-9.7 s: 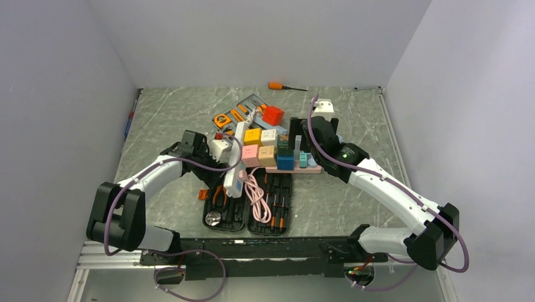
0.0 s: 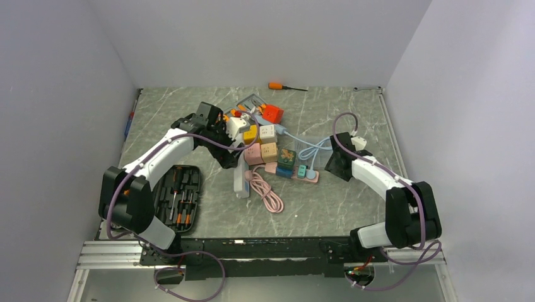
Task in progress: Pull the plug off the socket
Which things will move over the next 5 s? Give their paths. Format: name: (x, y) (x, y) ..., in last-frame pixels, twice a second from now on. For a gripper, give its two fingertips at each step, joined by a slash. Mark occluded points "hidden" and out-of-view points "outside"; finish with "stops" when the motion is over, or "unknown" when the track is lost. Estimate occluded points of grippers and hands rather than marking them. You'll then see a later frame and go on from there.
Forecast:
clear plastic organizer box: (318, 148) (319, 147) (321, 146) (323, 145) (325, 144) (327, 143) (329, 142) (330, 141) (332, 140) stops
blue power strip with red cube: (272, 118) (273, 118) (274, 118) (275, 118) (276, 118) (277, 118) (278, 118) (279, 118) stops
coiled light blue cable: (313, 149) (315, 148) (317, 148) (318, 147) (320, 146) (321, 145) (323, 144) (324, 143) (326, 143) stops
robot's left gripper: (225, 149)/(237, 166) (226, 149)/(238, 166) (224, 150)/(236, 167) (237, 143)/(250, 158) (244, 151)/(258, 164) (245, 155)/(259, 168) (240, 161)/(254, 175) (240, 161)/(253, 176) (239, 162)/(251, 177) (238, 163)/(250, 179) (237, 163)/(248, 180)
robot's right gripper: (332, 170)/(342, 175) (337, 164)/(345, 169) (349, 155)/(355, 160) (322, 124)/(328, 127) (293, 134)/(293, 134) (291, 144)/(291, 144) (307, 137)/(308, 137) (316, 136)/(318, 136) (328, 143)/(329, 143) (339, 166)/(340, 166) (346, 163)/(347, 163)

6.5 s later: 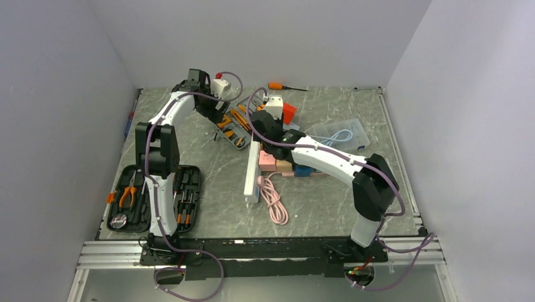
grey tray of orange tools: (241, 121) (234, 122) (227, 123) (220, 124) (213, 124) (206, 125) (199, 126) (193, 127) (186, 128) stops
robot's left gripper: (206, 110)/(222, 121) (215, 102)/(230, 113) (221, 106)/(231, 118) (202, 108)/(212, 117) (154, 117)/(169, 124) (155, 119)/(174, 125) (234, 132)/(247, 143) (243, 143)/(256, 154) (246, 146)/(259, 159) (244, 148)/(256, 163) (243, 143)/(256, 158)
robot's right gripper: (260, 129)/(272, 129) (265, 134)/(274, 134) (269, 133)/(273, 133) (270, 134)/(274, 134) (270, 136)/(274, 136) (265, 147)/(268, 146) (317, 118)/(320, 119) (309, 133)/(309, 133) (317, 132)/(317, 132) (339, 125)/(339, 125) (355, 121)/(359, 123)

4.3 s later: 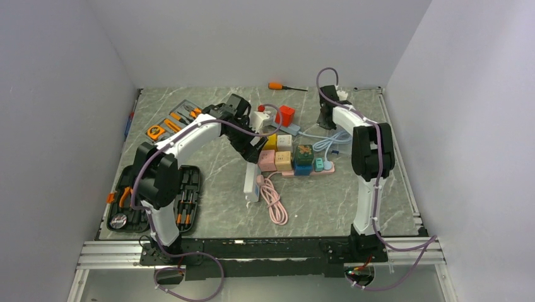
clear plastic organizer box: (344, 138) (348, 137) (352, 136) (356, 134) (359, 133) (363, 132) (367, 131) (370, 130) (374, 129) stops
robot's left gripper: (245, 148)/(258, 162) (244, 147)/(256, 162) (242, 141)/(254, 156) (240, 139)/(253, 154) (238, 137)/(250, 152) (237, 136)/(250, 152) (232, 135)/(245, 149) (207, 141)/(214, 167) (235, 172)/(224, 189) (252, 176)/(239, 191) (258, 178)/(245, 193)
robot's right gripper: (326, 128)/(327, 128) (349, 124)/(350, 124) (361, 128)/(361, 129) (346, 161)/(347, 161) (356, 150)/(356, 150) (345, 129)/(345, 129) (319, 98)/(329, 103) (272, 158)/(279, 158) (270, 154)/(281, 153) (279, 152)/(290, 152) (282, 155)/(292, 155)

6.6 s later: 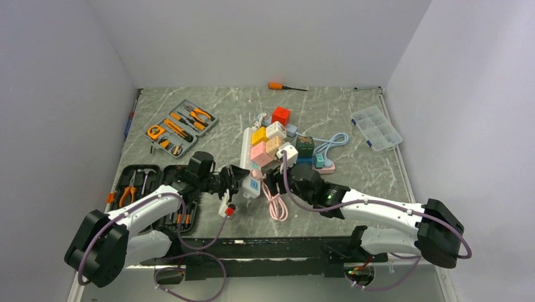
white power strip with cube adapters: (254, 157) (253, 153) (251, 151) (250, 150) (249, 150) (249, 152) (249, 148) (249, 145) (246, 145) (244, 146) (242, 147)
round pink plug: (257, 174) (255, 167) (251, 162) (249, 162) (250, 162) (267, 152) (271, 172) (269, 188) stops
coiled pink cable: (275, 200) (274, 195) (271, 191) (270, 190) (270, 190) (277, 183) (284, 204) (285, 215) stops
robot's left gripper: (249, 172)/(245, 178) (246, 163)/(243, 169) (243, 159)/(240, 166) (241, 160)/(238, 166) (240, 161)/(236, 167) (239, 164)/(235, 169) (237, 162)/(234, 168) (236, 157)/(233, 164) (237, 160)/(234, 166) (237, 173)/(228, 192) (234, 172)/(226, 196)
robot's right gripper: (263, 179)/(277, 170) (261, 189)/(276, 175) (258, 175)/(269, 166) (261, 169)/(262, 168) (262, 167)/(263, 166) (269, 165)/(270, 164) (283, 176)/(284, 175) (279, 202)/(292, 196) (305, 164)/(323, 169) (310, 157)/(329, 164) (311, 159)/(329, 168)

